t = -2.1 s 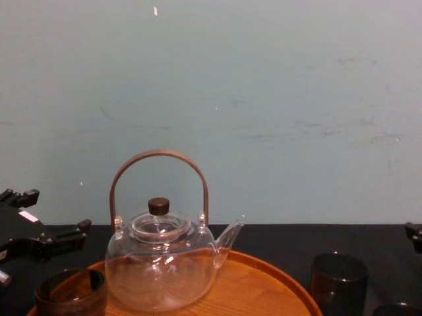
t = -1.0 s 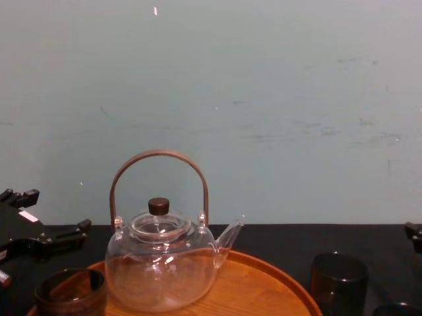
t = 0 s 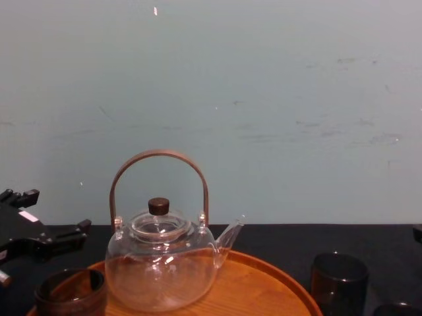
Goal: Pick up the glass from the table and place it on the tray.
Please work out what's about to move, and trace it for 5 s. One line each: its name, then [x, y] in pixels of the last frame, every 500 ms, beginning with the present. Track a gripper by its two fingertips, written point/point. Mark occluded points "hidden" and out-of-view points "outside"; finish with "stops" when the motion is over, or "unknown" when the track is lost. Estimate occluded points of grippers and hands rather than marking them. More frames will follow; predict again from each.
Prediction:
right gripper: [415, 233]/[421, 209] outside outside outside outside outside outside outside outside outside [390, 315]/[415, 314]

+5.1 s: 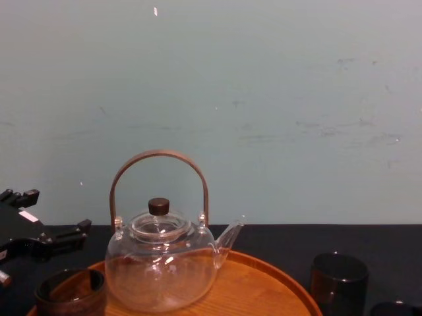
dark tinted glass: [396, 311] [397, 307] [395, 294] [375, 277] [335, 275] [289, 282] [271, 292] [252, 302] [240, 309] [237, 313] [238, 313]
right gripper: [390, 315]/[415, 314] [391, 315]/[417, 308] [387, 304]/[414, 278] [361, 283]/[389, 248] [318, 282]/[345, 244] [270, 294]/[297, 251] [252, 302]/[279, 271] [234, 311]/[261, 290] [222, 315]/[249, 305] [219, 315]/[247, 313] [220, 315]/[248, 315]

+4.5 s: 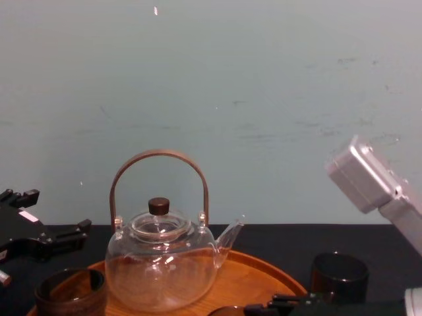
right gripper: [219, 315]/[247, 313] [220, 315]/[248, 315] [220, 315]/[249, 315] [221, 315]/[252, 313] [238, 315]/[270, 309] [288, 315]/[318, 302] [351, 315]/[380, 289] [383, 312]/[413, 280] [369, 304]/[402, 274] [355, 295]/[390, 269] [337, 290]/[373, 266]

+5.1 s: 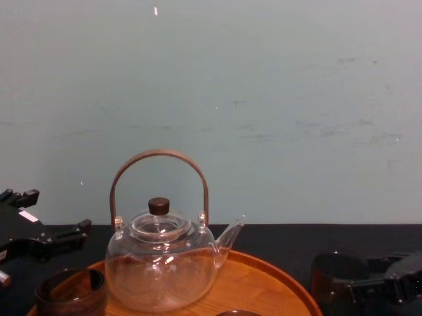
dark tinted glass: [339, 286] [337, 284] [337, 284] [337, 284] [338, 280] [340, 275] [337, 252] [320, 233] [286, 237] [267, 255] [261, 269]
right gripper: [334, 290]/[369, 265] [327, 288]/[363, 265] [324, 287]/[359, 265] [322, 286]/[354, 265] [322, 281]/[354, 261] [325, 275]/[356, 255] [323, 251]/[354, 231] [306, 235]/[337, 211] [273, 240]/[303, 213] [256, 257]/[284, 230] [250, 272]/[277, 244]

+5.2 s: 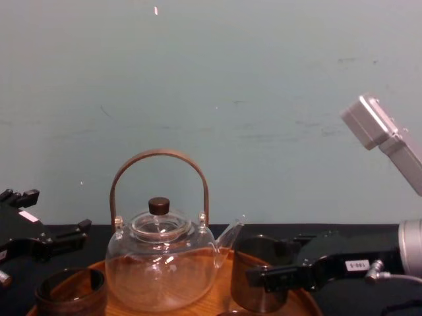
dark tinted glass: [260, 274] [263, 280] [264, 284] [263, 286] stops
right gripper: [249, 277]/[276, 248] [249, 284]/[276, 255] [250, 288]/[276, 258] [249, 289]/[278, 258] [254, 289]/[284, 256] [269, 287]/[296, 253] [304, 275]/[332, 242] [352, 244]/[385, 216] [376, 220]/[417, 198] [376, 224]/[420, 203] [375, 225]/[420, 205]

